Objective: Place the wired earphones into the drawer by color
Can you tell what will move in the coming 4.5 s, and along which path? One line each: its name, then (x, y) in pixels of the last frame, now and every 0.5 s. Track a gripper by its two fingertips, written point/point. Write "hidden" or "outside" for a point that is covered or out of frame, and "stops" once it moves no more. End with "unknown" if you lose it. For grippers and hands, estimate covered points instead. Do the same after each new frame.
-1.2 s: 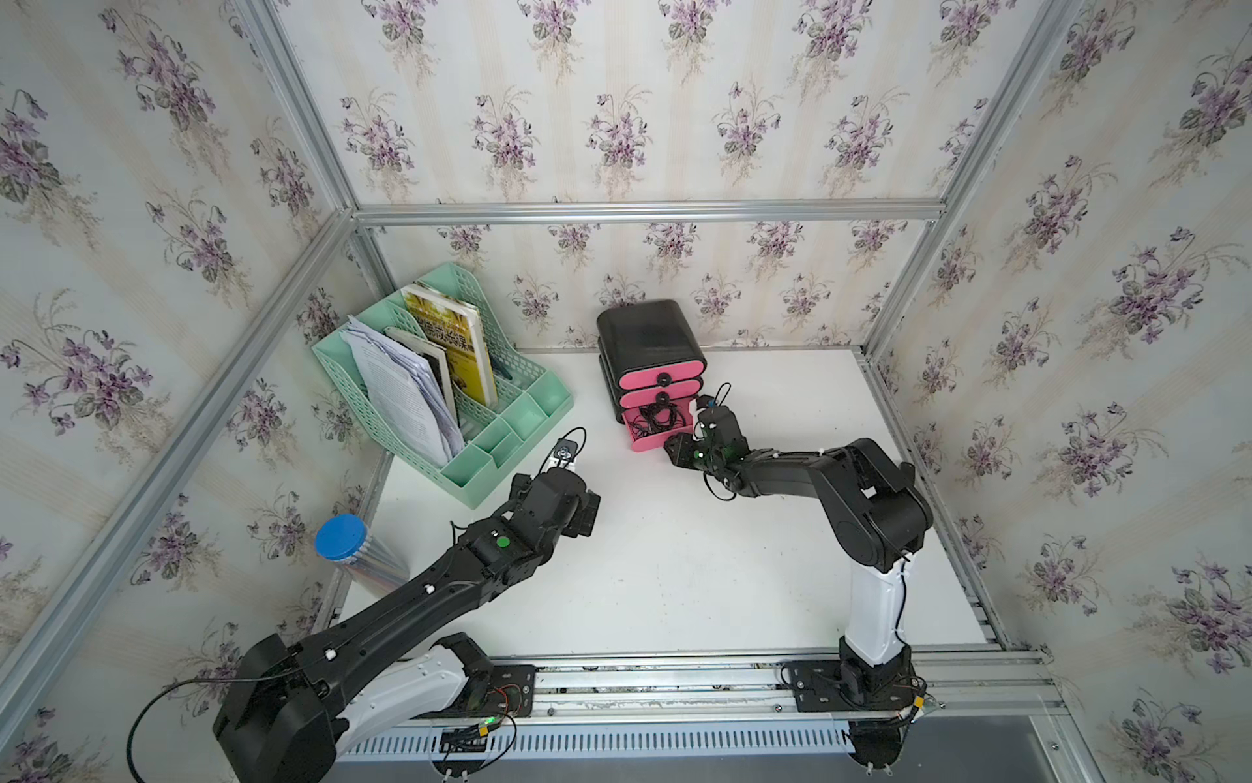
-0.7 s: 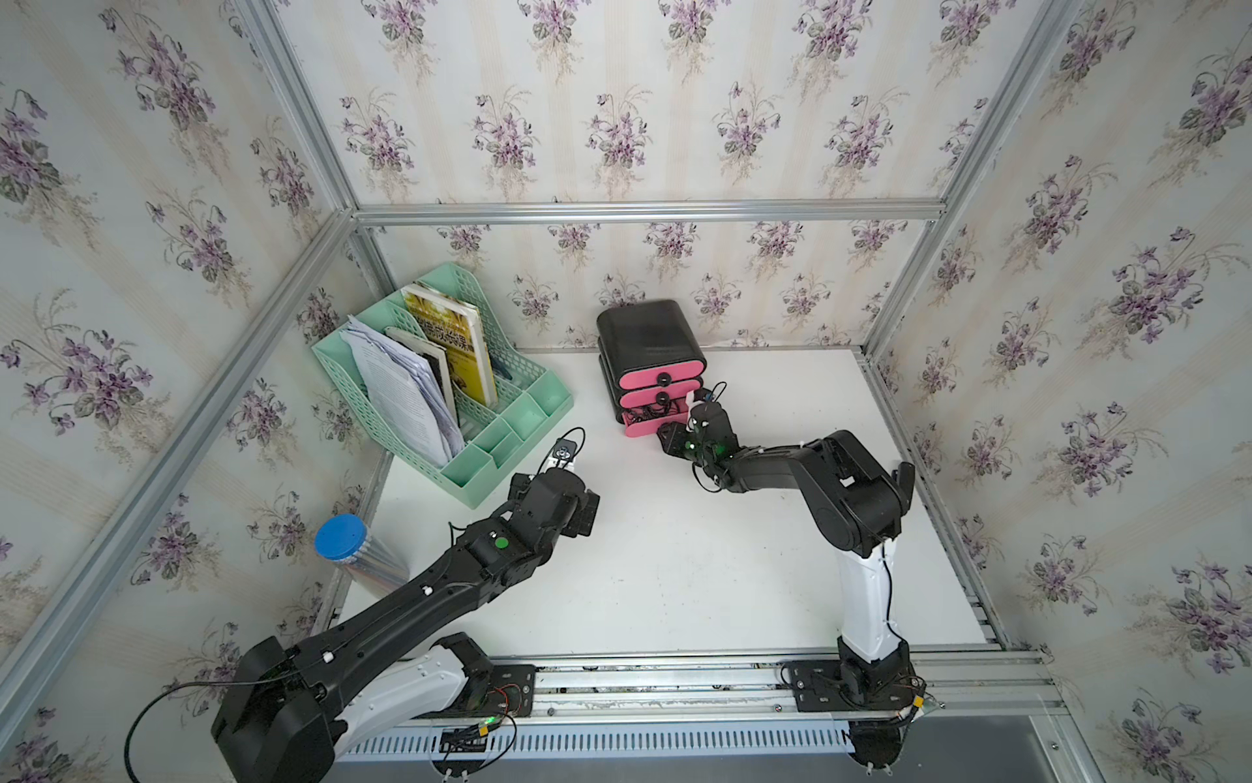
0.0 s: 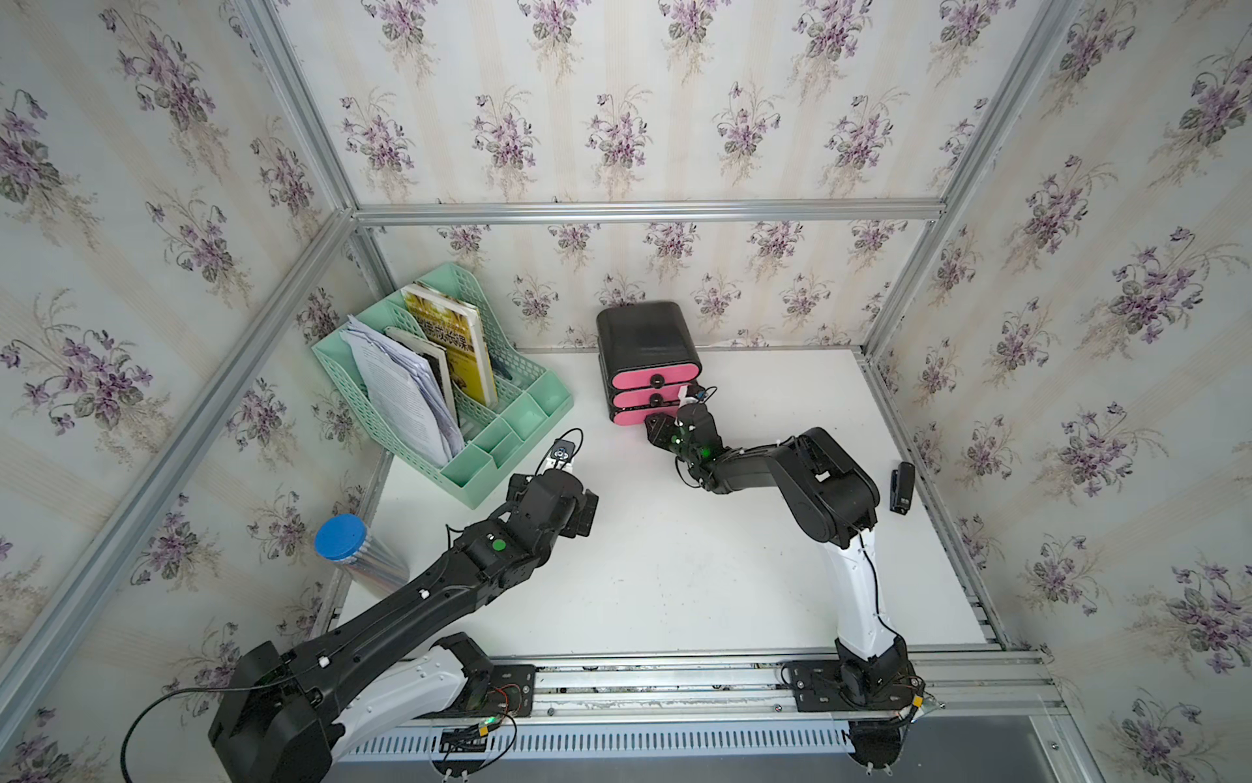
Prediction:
robot's left gripper: (535, 479)/(586, 493) (533, 480)/(584, 494) (532, 480)/(583, 494) (525, 482)/(577, 497) (511, 468)/(563, 482) (452, 460)/(506, 460) (473, 452)/(520, 453) stops
robot's right gripper: (645, 419)/(657, 424) (643, 412)/(656, 418) (643, 413)/(657, 419) (689, 426)/(707, 433) (750, 422)/(795, 433) (789, 437)/(841, 447) (808, 448)/(858, 459) stops

